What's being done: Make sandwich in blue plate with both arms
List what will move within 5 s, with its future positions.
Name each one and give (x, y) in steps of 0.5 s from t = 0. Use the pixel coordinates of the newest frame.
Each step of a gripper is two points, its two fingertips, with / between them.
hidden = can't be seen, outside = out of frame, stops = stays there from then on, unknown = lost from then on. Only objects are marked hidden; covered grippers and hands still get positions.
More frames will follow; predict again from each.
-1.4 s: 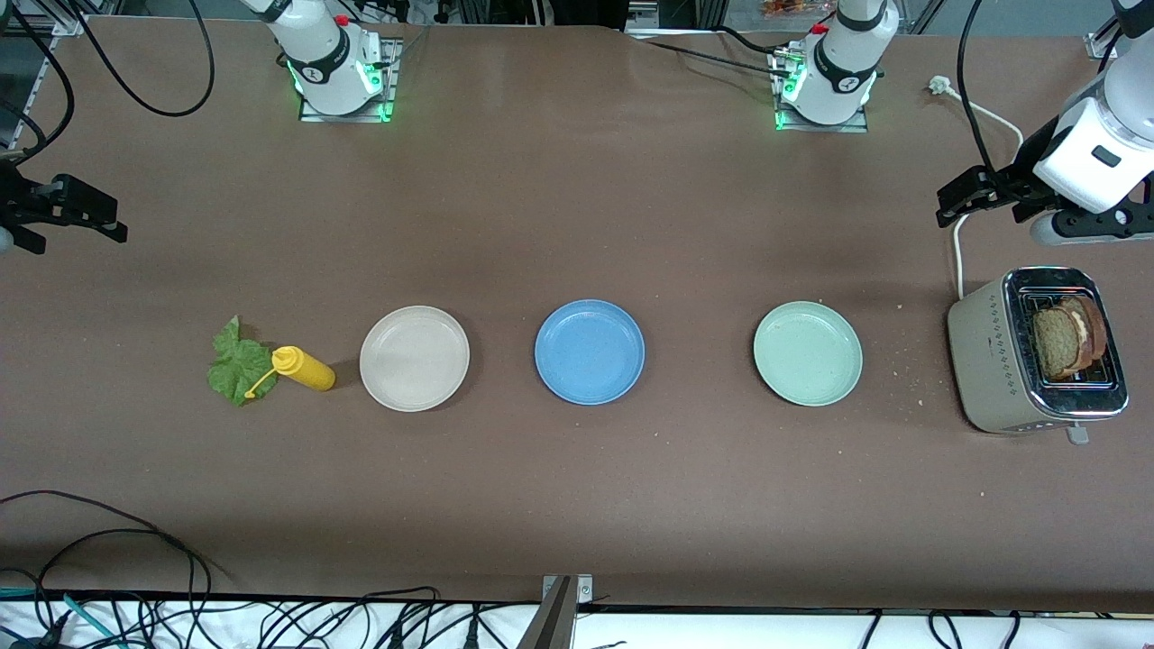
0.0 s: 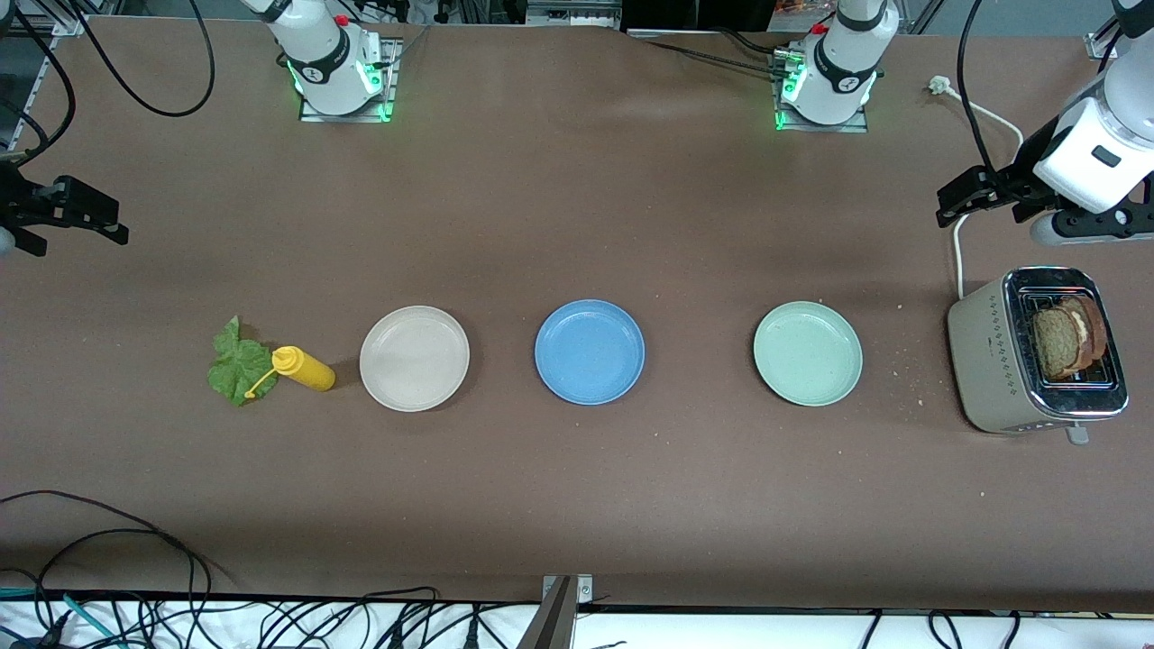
robot's left gripper: (942, 219)/(1012, 215) (942, 219)/(1012, 215) (942, 219)/(1012, 215) (942, 219)/(1012, 215) (942, 219)/(1012, 214) (942, 219)/(1012, 214) (942, 218)/(1012, 214) (941, 218)/(1012, 214) (941, 218)/(1011, 214) (942, 216)/(1012, 211) (1003, 252)/(1065, 237)

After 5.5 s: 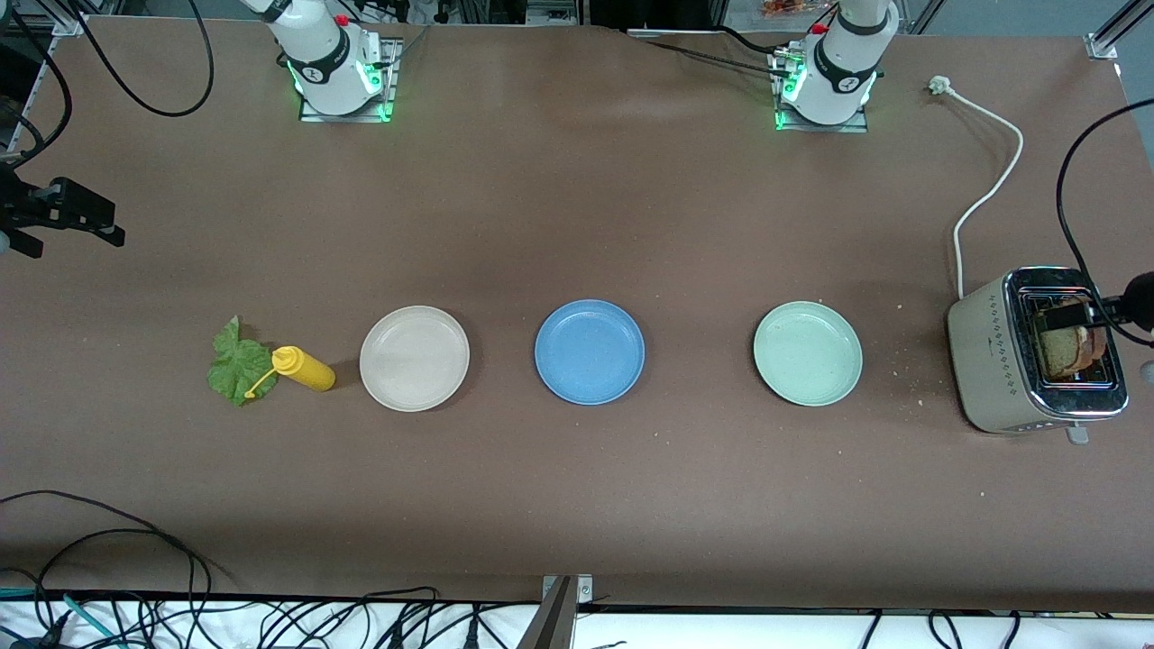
slice of toast bread: (1058, 343) (1058, 343) (1058, 343) (1058, 343) (1058, 342) (1058, 342) (1057, 341) (1018, 333) (928, 316) (838, 298) (719, 320)
robot's left gripper: (1040, 321)/(1102, 314) (1054, 346)/(1115, 342) (1048, 357)/(1105, 353) (1036, 352)/(1088, 349) (1024, 338)/(1068, 332) (1035, 334)/(1059, 330) (1050, 331)/(1057, 329) (1071, 323)/(1077, 322) (1051, 304)/(1058, 304) (880, 275)/(886, 277) (706, 304)/(709, 306)

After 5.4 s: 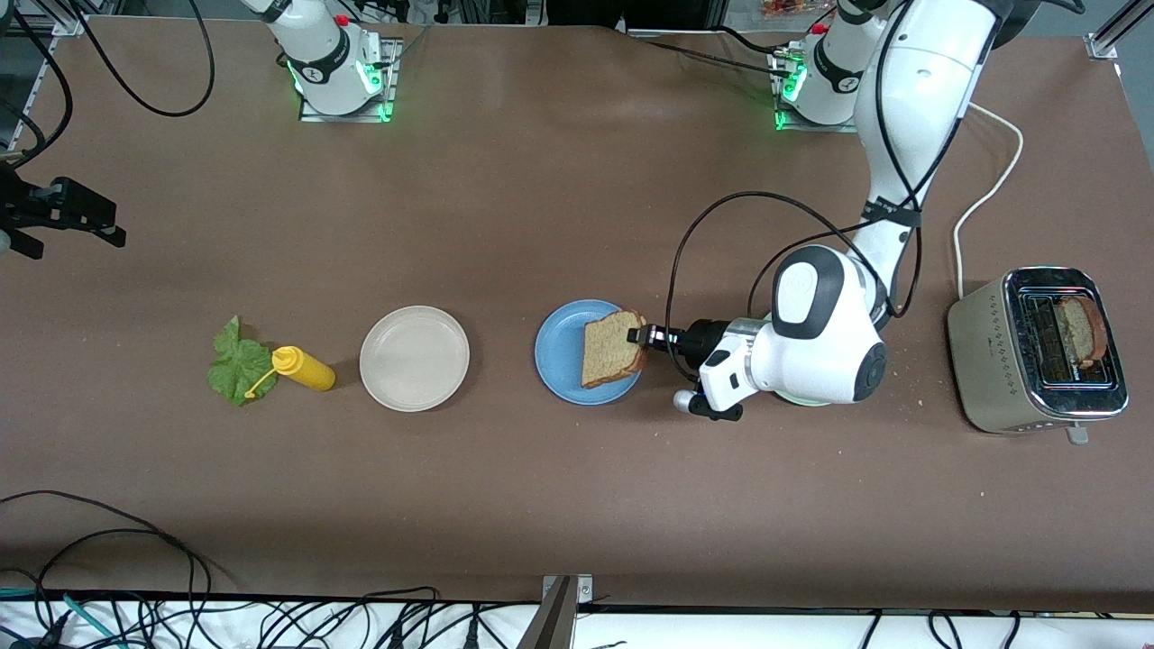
slice of toast bread: (611, 350) (596, 348) (585, 343) (588, 346) stops
robot's left gripper: (630, 333)/(634, 334) (610, 335)/(614, 335) (598, 328)/(601, 329) (599, 331)/(619, 339) (651, 342)/(687, 362) (778, 345)/(825, 371) (942, 343)/(1006, 362) (1028, 340)/(1099, 352) (1037, 339)/(1108, 350) (1000, 324)/(1069, 338) (980, 314)/(1050, 331)
robot's right gripper: (55, 252)/(129, 242) (55, 252)/(129, 242) (55, 252)/(129, 242) (55, 252)/(129, 242) (55, 252)/(129, 242) (55, 253)/(128, 242) (73, 261)/(143, 250) (82, 263)/(150, 250) (99, 282)/(164, 269) (116, 305)/(177, 295) (106, 320)/(170, 313)

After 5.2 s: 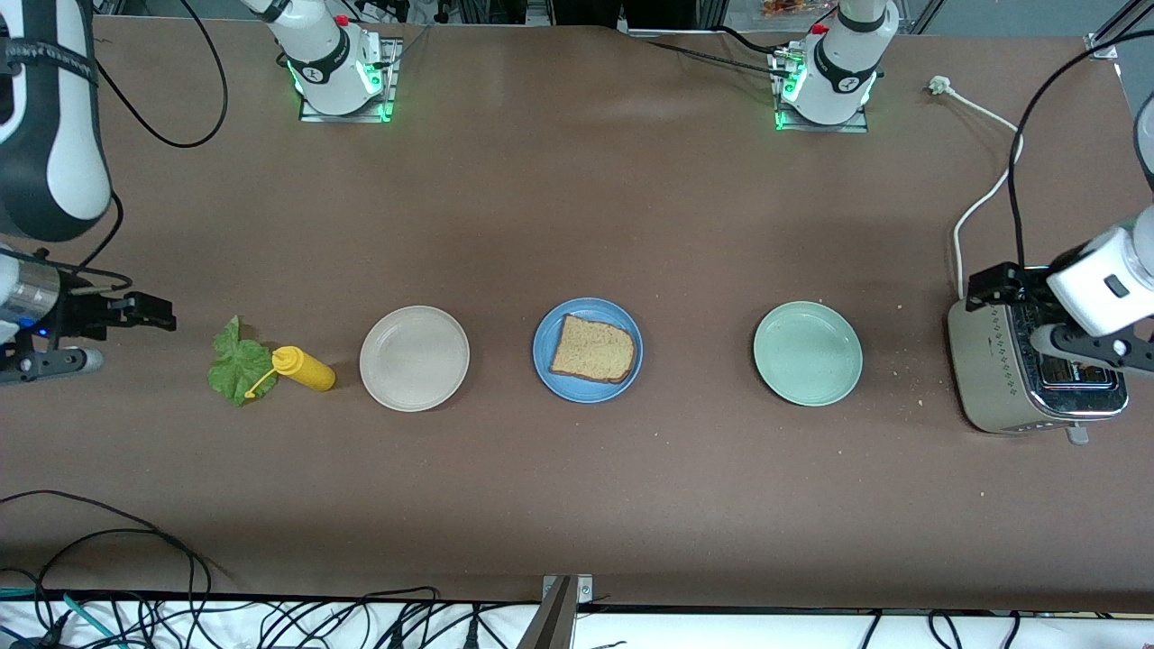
green lettuce leaf: (240, 364) (240, 364) (240, 364) (240, 364) (241, 360) (238, 356) (230, 349) (211, 325) (211, 287) (285, 277) (406, 293)
robot's left gripper: (973, 304)/(1044, 321) (956, 261)/(1032, 274) (946, 220)/(1019, 233) (944, 208)/(1015, 221) (958, 208)/(1030, 221) (960, 209)/(1033, 221) (963, 219)/(1036, 231) stops
robot's right gripper: (114, 332)/(177, 323) (160, 364)/(216, 355) (199, 392)/(250, 382) (213, 381)/(259, 372) (225, 376)/(267, 366) (237, 377)/(256, 371) (233, 377)/(239, 375) (212, 349)/(217, 347) (204, 307)/(209, 305) (278, 296)/(283, 295) (409, 330)/(415, 330)

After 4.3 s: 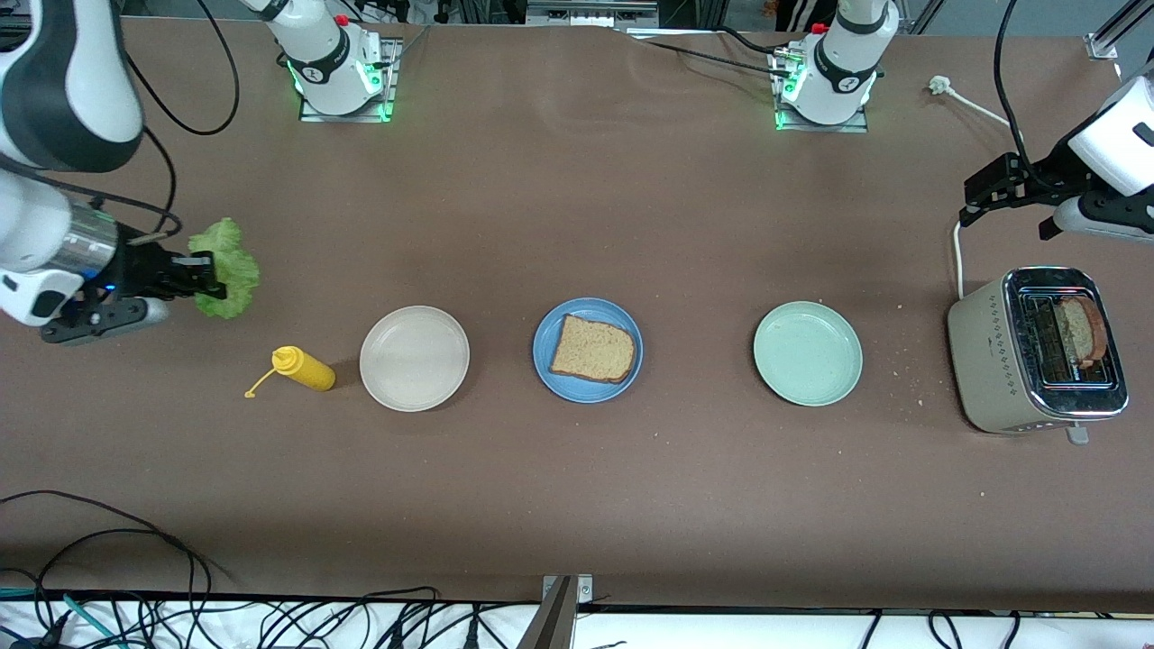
green lettuce leaf: (224, 269) (354, 286) (463, 301) (570, 316) (598, 330) (600, 332) (589, 342) (573, 351) stops
robot's right gripper: (223, 295)/(229, 293) (346, 310)/(352, 309) (475, 339)/(480, 340) (567, 340)/(572, 342) (589, 349)/(594, 351) (589, 350)/(595, 352) (568, 351)/(605, 363) (535, 365)/(584, 375) (512, 371)/(564, 376) (417, 388)/(471, 380) (342, 379)/(392, 353)

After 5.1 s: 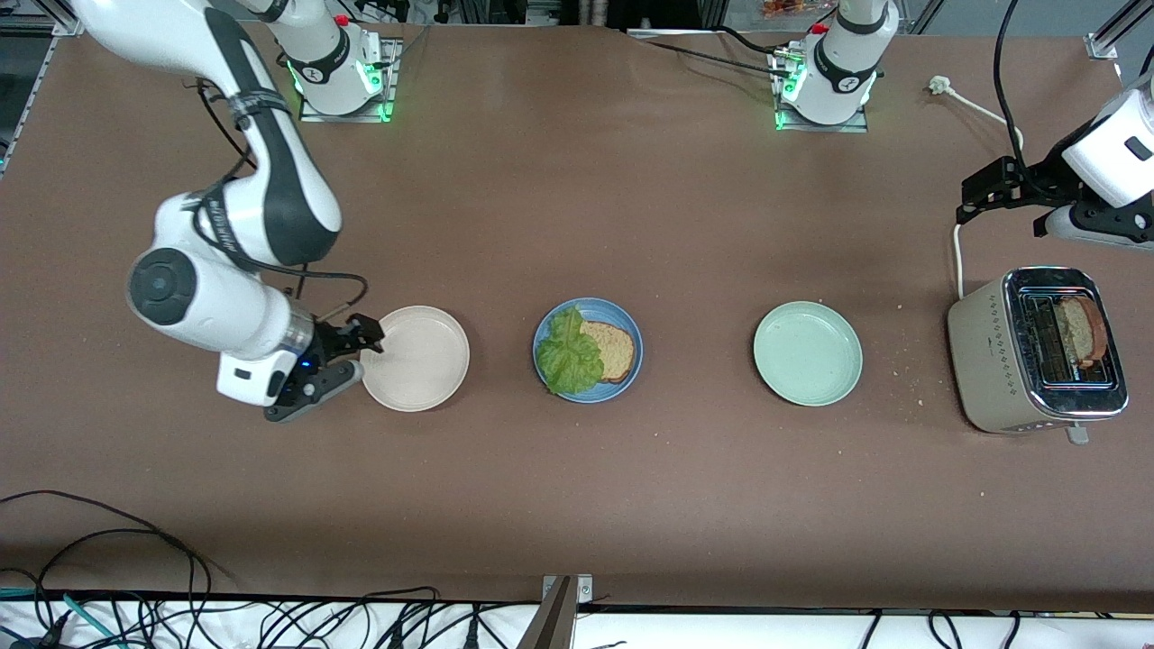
yellow mustard bottle: hidden hidden (303, 368) (303, 368) (303, 368) (303, 368) (303, 368) (303, 368) (310, 375) (315, 386) (318, 401)
robot's right gripper: (332, 378)/(382, 350) (274, 370)/(313, 327) (228, 359)/(252, 309) (211, 357)/(222, 304) (244, 366)/(249, 316) (273, 377)/(279, 329) (305, 385)/(312, 338) (325, 395)/(332, 350) (338, 393)/(342, 371) (343, 401)/(348, 378) (331, 404)/(335, 387)

